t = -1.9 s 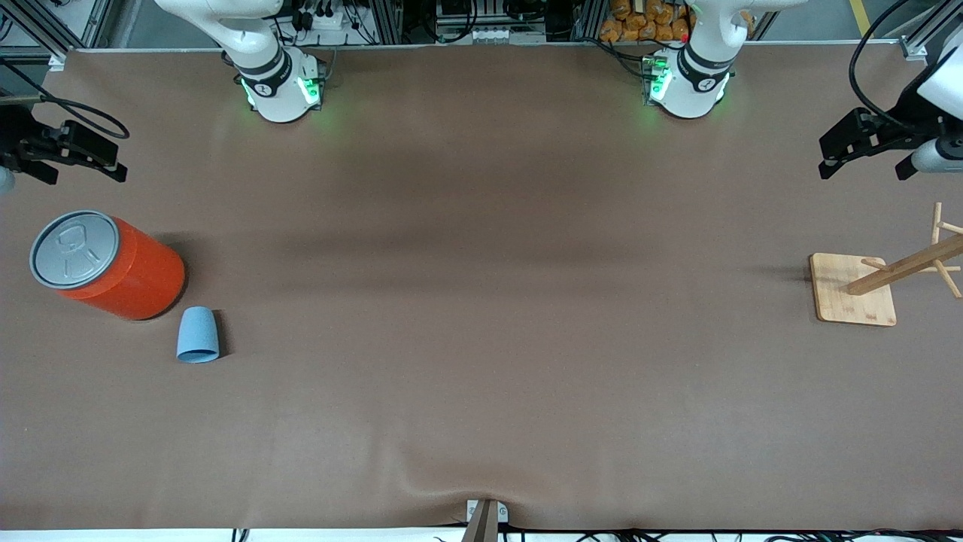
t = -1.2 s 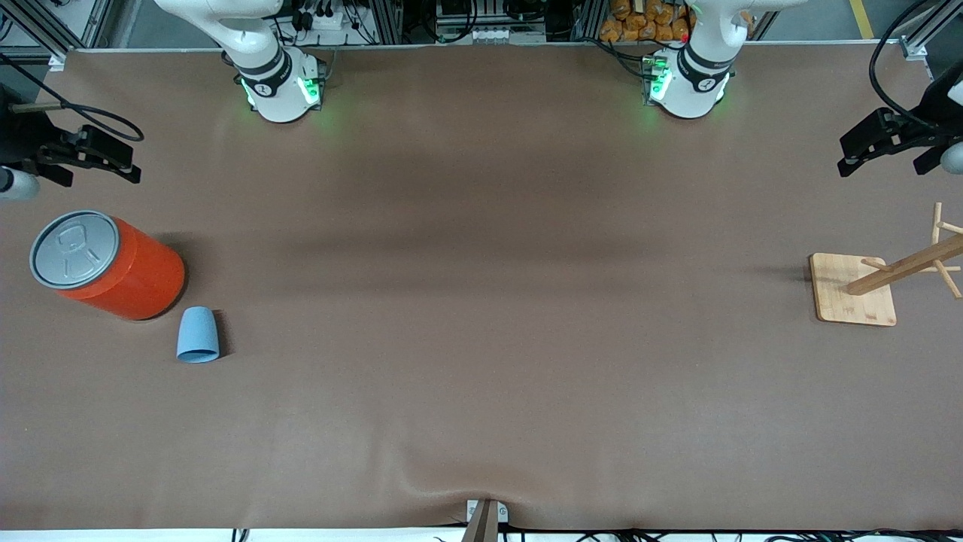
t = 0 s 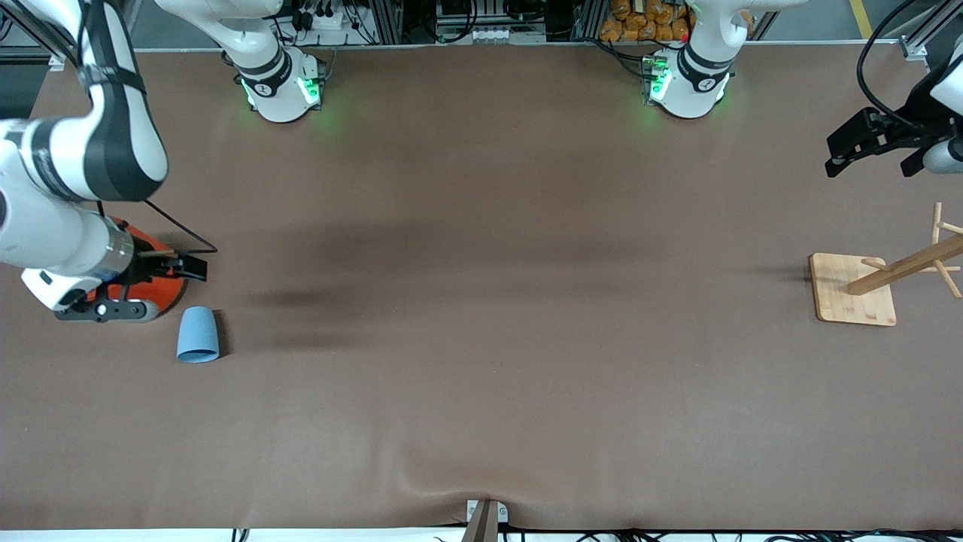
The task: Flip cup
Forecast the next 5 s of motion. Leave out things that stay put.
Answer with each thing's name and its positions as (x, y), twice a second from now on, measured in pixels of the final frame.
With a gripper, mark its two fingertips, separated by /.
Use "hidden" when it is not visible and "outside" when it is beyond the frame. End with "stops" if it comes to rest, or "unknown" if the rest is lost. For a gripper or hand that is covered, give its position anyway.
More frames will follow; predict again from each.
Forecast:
light blue cup: (199, 334) (199, 334) (199, 334) (200, 335) (202, 337) (208, 337) (217, 344) (247, 350) (354, 332) (439, 292) (445, 303)
robot's left gripper: (830, 172)/(899, 171) (812, 177)/(881, 178) (802, 180)/(870, 182) (795, 193)/(862, 195) (799, 195)/(866, 197) (801, 195)/(868, 197) (800, 196)/(867, 198) (800, 196)/(866, 198) (767, 216)/(826, 221) (674, 262)/(711, 263) (602, 292)/(627, 287)
robot's right gripper: (152, 276)/(201, 275) (152, 311)/(198, 304) (158, 332)/(202, 318) (152, 341)/(194, 324) (169, 342)/(209, 326) (187, 345)/(226, 330) (196, 347)/(228, 333) (230, 361)/(258, 337) (340, 351)/(352, 319) (442, 305)/(441, 275) (462, 304)/(459, 269)

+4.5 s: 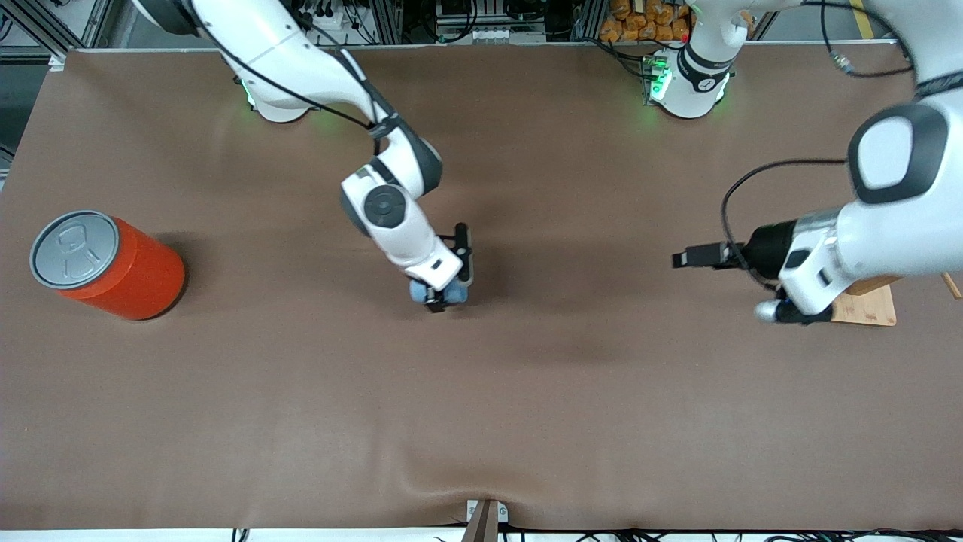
light blue cup: (439, 292) (445, 303) (451, 314) (447, 332) (438, 352) (429, 372) (423, 379) (423, 379) (425, 373) (419, 363) (415, 360)
robot's left gripper: (674, 262)/(711, 263) (602, 292)/(627, 287) (541, 296)/(563, 289) (516, 306)/(534, 307) (489, 349)/(510, 360) (441, 361)/(465, 374) (446, 383)/(471, 397) (434, 381)/(458, 395) (428, 376)/(453, 391) (400, 349)/(424, 364) (405, 353)/(415, 359)
robot's right gripper: (442, 305)/(441, 275) (462, 304)/(459, 269) (448, 306)/(452, 266) (343, 308)/(373, 268) (187, 326)/(237, 302) (98, 273)/(156, 258) (88, 248)/(148, 240) (81, 227)/(142, 223) (67, 211)/(130, 206) (62, 196)/(126, 191) (58, 187)/(124, 182)

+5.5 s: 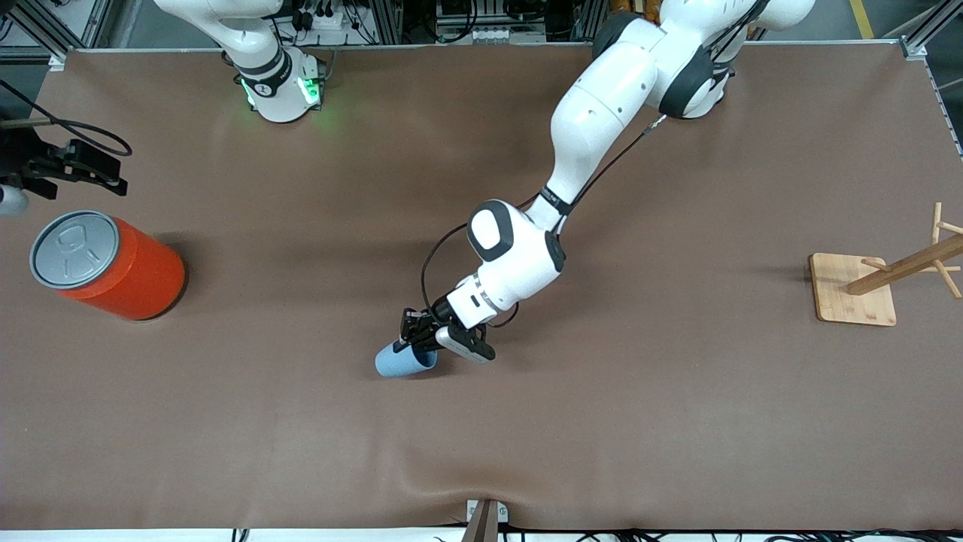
light blue cup: (405, 360) (433, 354) (492, 332) (558, 324) (625, 317) (668, 312) hidden hidden hidden (694, 288) (694, 288)
robot's left gripper: (394, 349)/(396, 350) (417, 343)/(420, 343) (483, 319)/(486, 320) (532, 324)/(535, 325) (612, 324)/(614, 325) (668, 286)/(671, 287) (690, 273)/(693, 273) (688, 296)/(691, 296) (680, 295)/(682, 295) (681, 302)/(706, 302) (740, 288)/(798, 287)

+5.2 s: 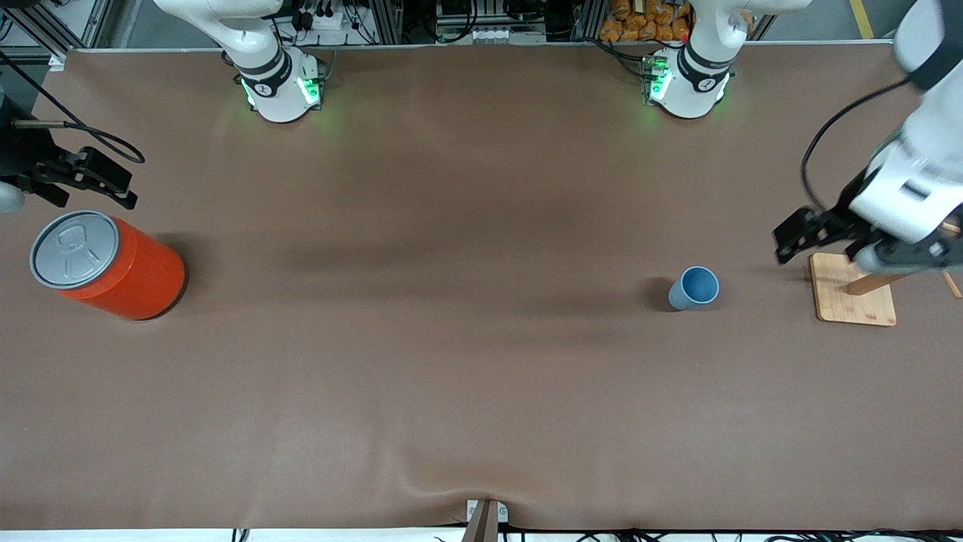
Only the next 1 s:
robot's left gripper: (780, 260)/(843, 258) (826, 219)/(895, 215) (815, 182)/(883, 183)
robot's right gripper: (68, 202)/(131, 203) (86, 195)/(148, 195) (84, 195)/(145, 195)

